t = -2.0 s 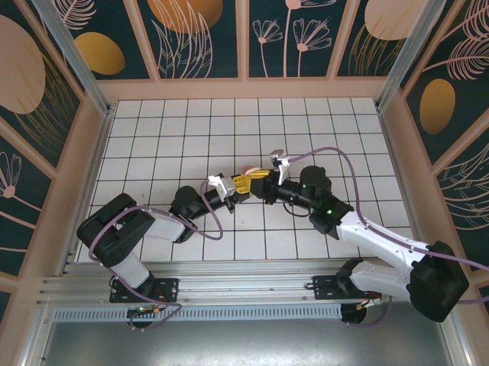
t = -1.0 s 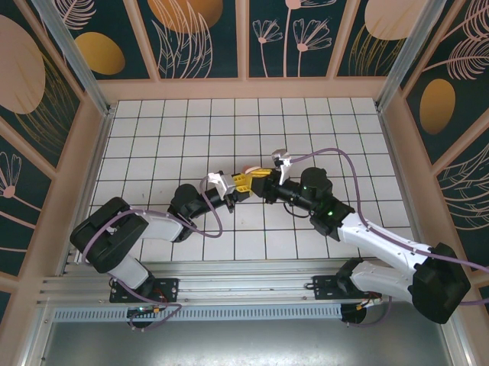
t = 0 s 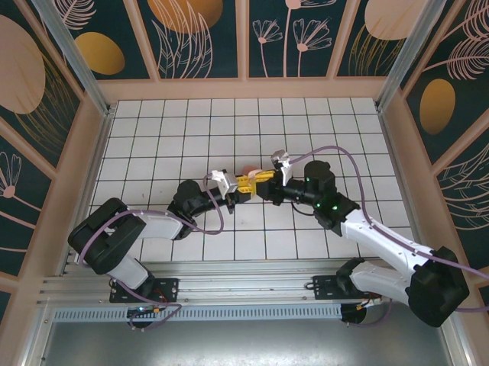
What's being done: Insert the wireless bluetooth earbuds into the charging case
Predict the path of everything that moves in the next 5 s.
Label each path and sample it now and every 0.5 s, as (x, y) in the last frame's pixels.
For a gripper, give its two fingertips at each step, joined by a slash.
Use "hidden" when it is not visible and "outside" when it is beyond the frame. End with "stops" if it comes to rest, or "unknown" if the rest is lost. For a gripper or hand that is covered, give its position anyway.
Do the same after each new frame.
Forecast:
beige charging case: (254, 176) (254, 175) (252, 175) (250, 175) (246, 176) (242, 178) stops
robot's left gripper: (255, 182)/(256, 186) (255, 181)/(257, 185) (255, 181)/(257, 185) (251, 179)/(253, 182) (240, 181)/(243, 185) (238, 184)/(240, 188) stops
robot's right gripper: (252, 182)/(256, 178) (253, 181)/(257, 177) (257, 177)/(260, 173) (269, 171)/(272, 168) (278, 193)/(282, 194) (282, 206)/(287, 208) (279, 207)/(288, 208) (280, 201)/(291, 201) (281, 208)/(291, 207) stops

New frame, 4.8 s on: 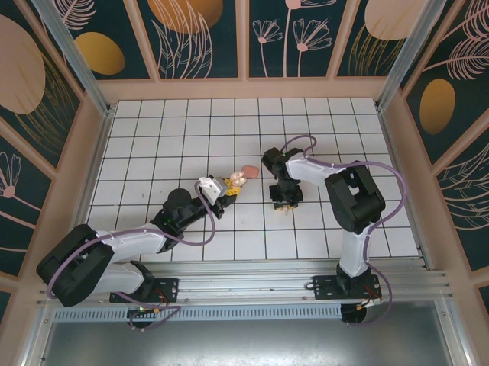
beige charging case: (238, 178) (243, 181) (249, 184) (258, 188) (259, 187) (258, 185) (258, 185) (257, 180) (253, 175) (251, 172) hidden
beige earbud: (286, 210) hidden hidden (259, 183) (257, 184) hidden hidden (254, 179) hidden hidden hidden
robot's left gripper: (236, 184)/(238, 187) (237, 186)/(240, 190) (248, 188)/(250, 192) (259, 190)/(260, 194) (260, 188)/(262, 192) (261, 187)/(262, 191) (262, 188)/(263, 192) (261, 185)/(262, 189) (254, 177)/(257, 180) stops
robot's right gripper: (281, 208)/(288, 208) (282, 205)/(287, 205) (272, 176)/(276, 175) (259, 179)/(262, 176) (257, 181)/(259, 178) (255, 182)/(257, 179) (254, 187)/(257, 182) (256, 186)/(261, 177) (265, 167)/(277, 162) (251, 171)/(268, 169) (247, 173)/(265, 170)

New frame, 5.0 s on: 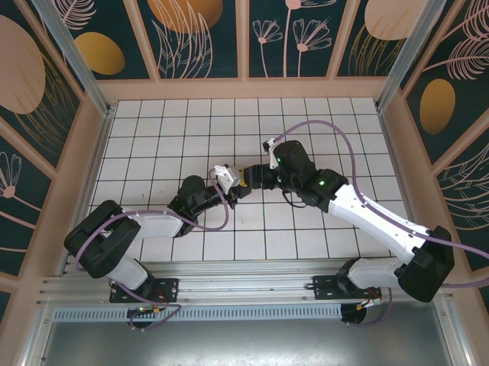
beige charging case: hidden hidden hidden (251, 172) hidden hidden hidden (257, 185) (258, 187) (259, 188) (259, 184)
robot's left gripper: (253, 176)/(255, 180) (252, 176)/(254, 180) (252, 178)/(254, 181) (251, 177)/(253, 180) (250, 176)/(253, 180) (250, 177)/(252, 180) (250, 178)/(252, 181) (255, 186)/(256, 190) (260, 192)/(260, 196) (260, 193)/(261, 197) (259, 189)/(260, 193)
robot's right gripper: (247, 173)/(265, 170) (247, 172)/(266, 169) (249, 173)/(267, 169) (251, 175)/(265, 172) (244, 168)/(253, 167) (243, 173)/(251, 172) (244, 174)/(250, 174) (250, 184)/(255, 182) (255, 192)/(258, 187) (257, 194)/(262, 186) (258, 186)/(266, 175)

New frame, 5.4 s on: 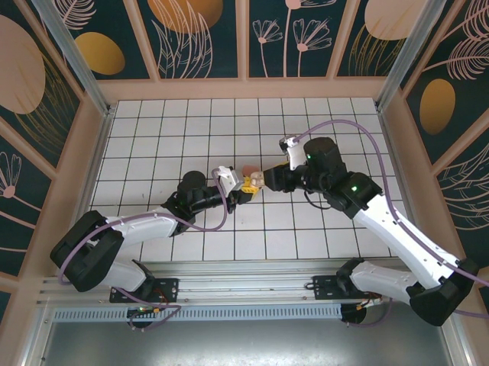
robot's right gripper: (264, 174)/(274, 169) (254, 178)/(272, 174) (255, 180)/(272, 176) (255, 180)/(272, 175) (252, 184)/(269, 178) (259, 184)/(276, 179) (261, 183)/(277, 178) (252, 185)/(268, 178) (255, 181)/(271, 176) (256, 181)/(271, 175) (263, 175)/(277, 171)

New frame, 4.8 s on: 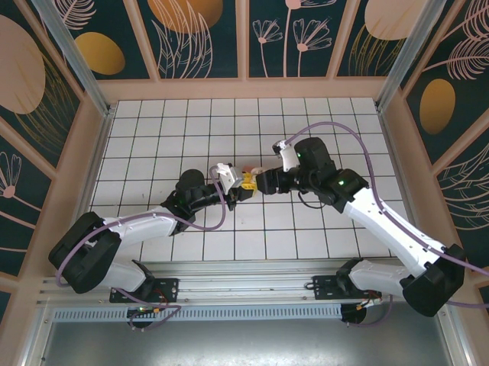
beige charging case: (257, 174) (256, 173) hidden hidden hidden hidden (260, 191) (260, 195) (262, 189) (270, 179) (280, 173)
robot's left gripper: (256, 180)/(258, 184) (256, 179)/(257, 183) (255, 179)/(257, 183) (255, 179)/(257, 183) (255, 180)/(257, 184) (259, 190)/(260, 194) (260, 196)/(260, 201) (261, 196)/(261, 200) (261, 195)/(261, 199) (266, 182)/(268, 184) (276, 174)/(279, 174)
robot's right gripper: (257, 180)/(272, 175) (262, 176)/(275, 172) (252, 174)/(261, 172) (250, 176)/(258, 174) (252, 179)/(256, 177) (257, 190)/(260, 186) (260, 197)/(262, 192) (265, 195)/(268, 184) (261, 192)/(268, 176) (279, 166)/(292, 161) (290, 162)/(304, 162)

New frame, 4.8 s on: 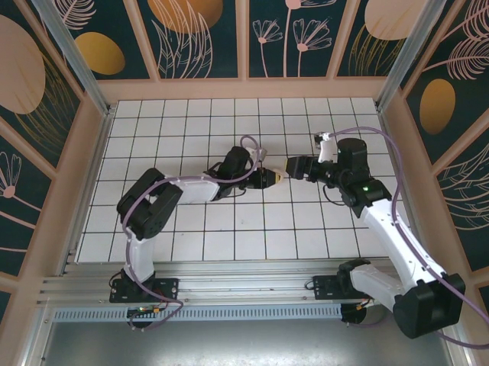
beige charging case: (280, 175) (280, 171) hidden hidden (276, 165) stops
robot's left gripper: (273, 178)/(276, 178) (275, 174)/(279, 173) (274, 169)/(281, 167) (264, 165)/(275, 164) (218, 140)/(243, 137) (147, 166)/(174, 157) (131, 170)/(158, 159) (122, 190)/(149, 179) (126, 179)/(155, 171) (128, 165)/(156, 161) (131, 165)/(159, 162)
robot's right gripper: (286, 162)/(300, 161) (290, 163)/(305, 165) (290, 166)/(305, 168) (294, 164)/(310, 165) (302, 166)/(327, 167) (326, 170)/(353, 173) (329, 171)/(355, 173) (324, 167)/(350, 168) (323, 168)/(349, 168) (324, 167)/(349, 167) (328, 164)/(353, 166)

